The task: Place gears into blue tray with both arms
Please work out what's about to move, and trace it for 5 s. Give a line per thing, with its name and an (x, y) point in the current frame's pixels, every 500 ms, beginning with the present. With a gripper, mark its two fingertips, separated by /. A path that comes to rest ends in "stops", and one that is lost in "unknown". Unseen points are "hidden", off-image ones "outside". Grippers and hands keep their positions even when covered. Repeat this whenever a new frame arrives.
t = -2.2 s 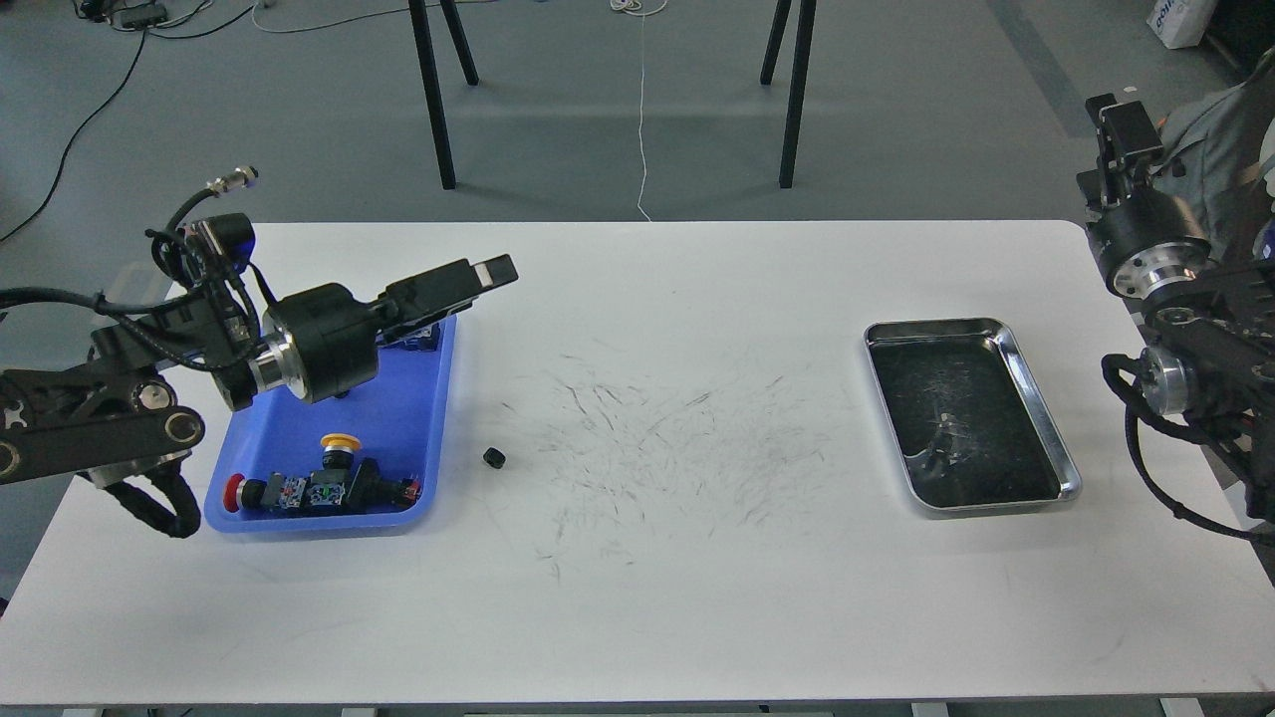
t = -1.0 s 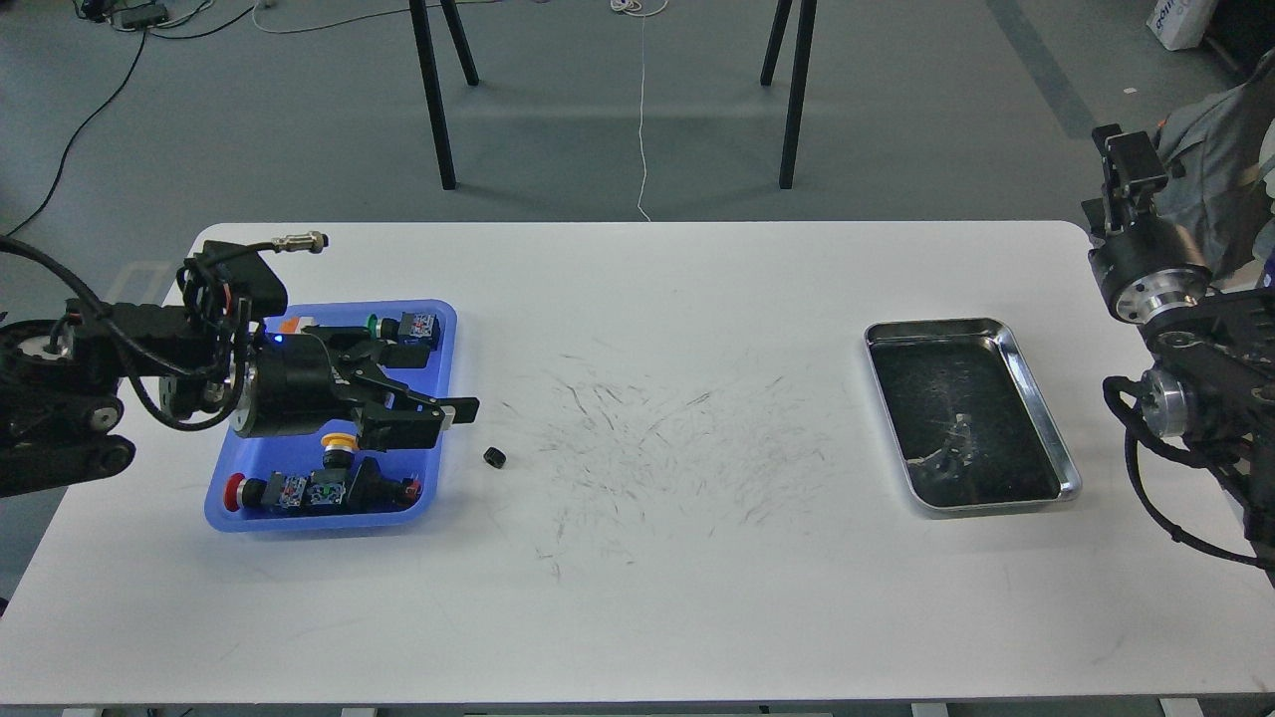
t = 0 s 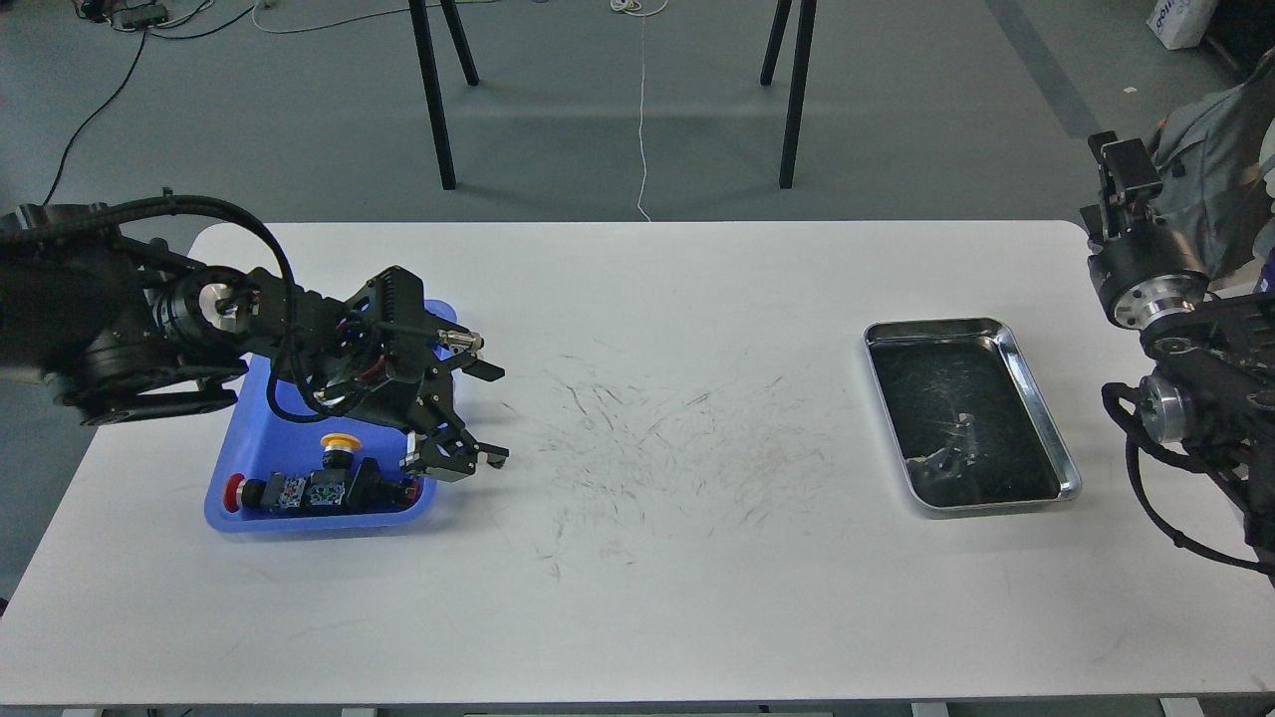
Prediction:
small black gear: (494, 458) (494, 458) (494, 458) (494, 458) (494, 458) (494, 458) (494, 458) (494, 455) (496, 444) (500, 437) (514, 410)
robot's left gripper: (500, 455)/(497, 383) (495, 462)/(499, 399) (477, 476)/(484, 415) (500, 489)/(510, 427) (496, 490)/(506, 431) (491, 485)/(499, 440) (490, 476)/(496, 436) (501, 468)/(506, 438) (498, 458)/(502, 429) (504, 449)/(506, 432) (516, 445)/(516, 435)
robot's right gripper: (1096, 137)/(1086, 204) (1088, 137)/(1079, 203) (1094, 133)/(1082, 199) (1071, 154)/(1054, 220) (1045, 171)/(1028, 236) (1044, 174)/(1027, 238) (1036, 179)/(1021, 243) (1034, 183)/(1019, 247) (1022, 189)/(1009, 252) (1020, 194)/(1007, 257) (1008, 206)/(998, 267)

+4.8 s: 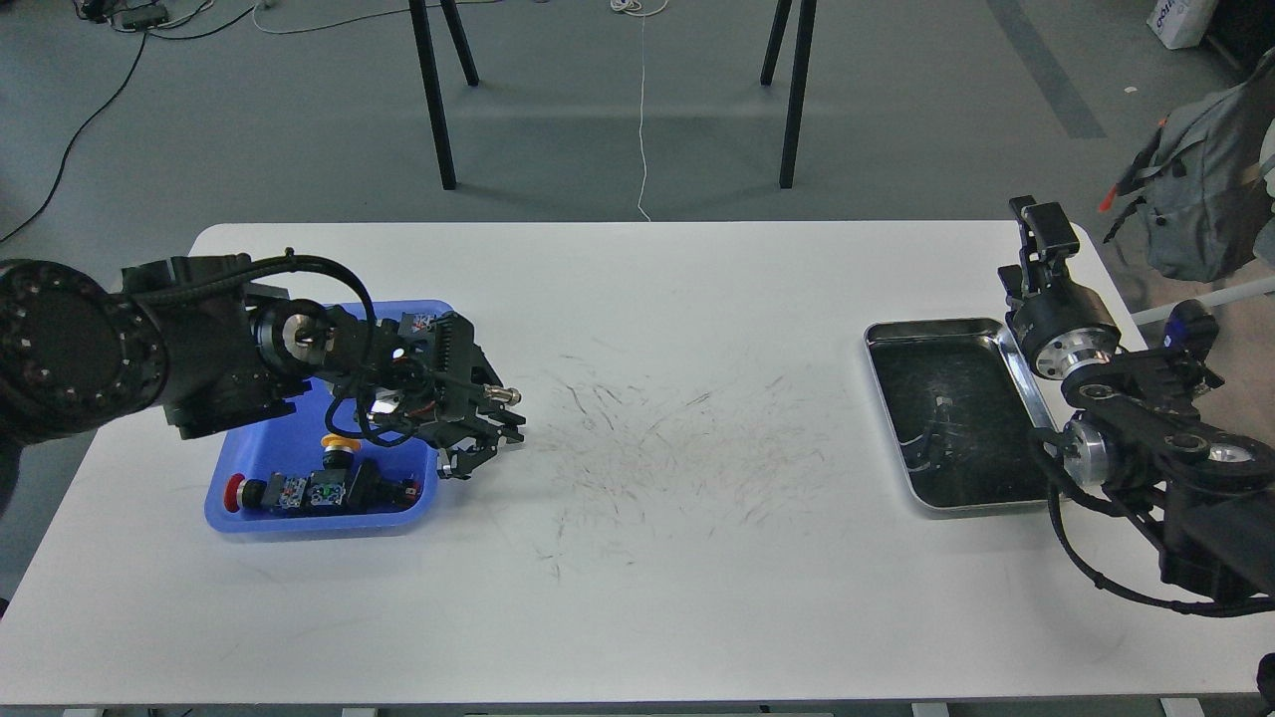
small black gear: (510, 424) (524, 379) (447, 292) (363, 327) (323, 401) (318, 404) (309, 405) (307, 427) stops
robot's left gripper: (513, 441)/(514, 432) (533, 407)/(532, 398) (465, 294)/(460, 287) (347, 311)/(339, 308) (325, 394)/(317, 392) (320, 393)/(311, 394) (307, 389)/(297, 391) (309, 394)/(290, 397) (274, 284)/(245, 301) (271, 170)/(268, 224) (363, 125)/(391, 206)
robot's right gripper: (1015, 201)/(1004, 263) (1008, 205)/(998, 267) (1007, 202)/(997, 264) (994, 202)/(986, 263) (988, 203)/(981, 264) (987, 203)/(979, 264) (982, 204)/(975, 265) (982, 204)/(975, 265) (984, 191)/(977, 253) (981, 163)/(972, 227) (958, 120)/(950, 185)

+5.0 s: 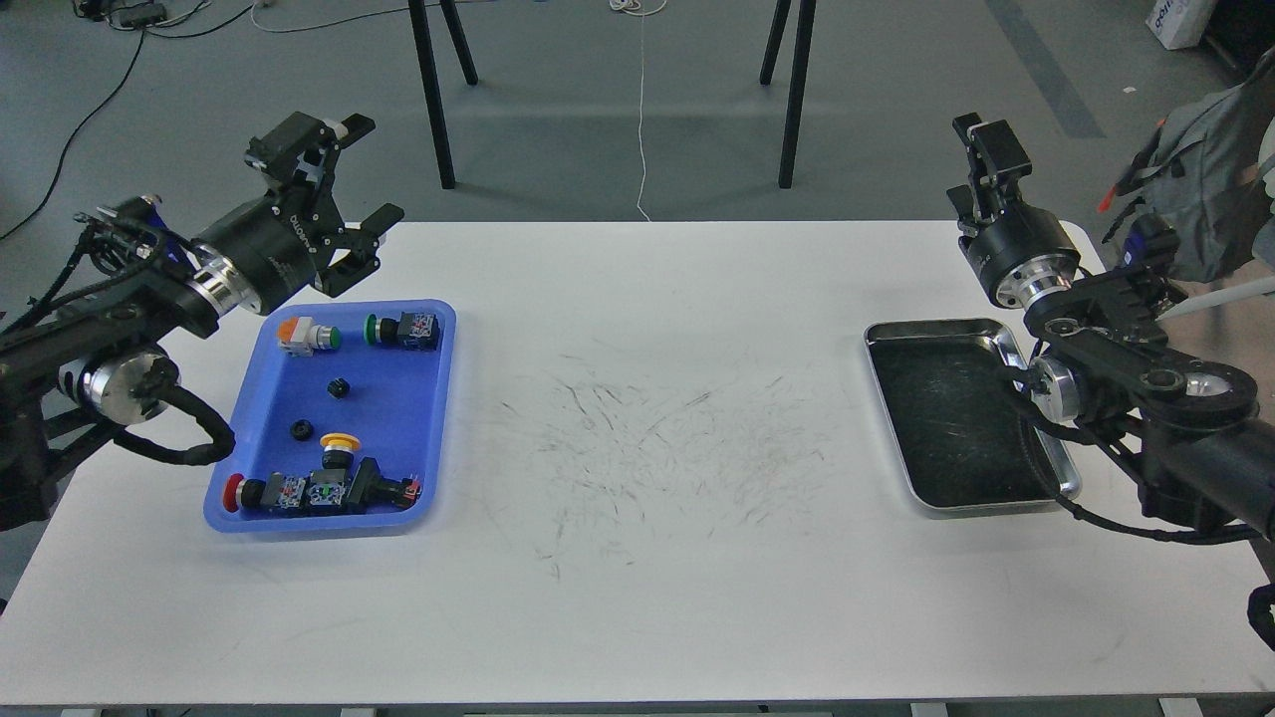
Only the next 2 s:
robot's left gripper: (362, 126)/(389, 206) (412, 118)/(452, 200) (368, 103)/(413, 183) (334, 67)/(395, 147) (351, 88)/(397, 169)
robot's right gripper: (958, 122)/(951, 187) (939, 108)/(927, 176) (938, 93)/(920, 164) (934, 85)/(906, 160) (909, 119)/(874, 196)

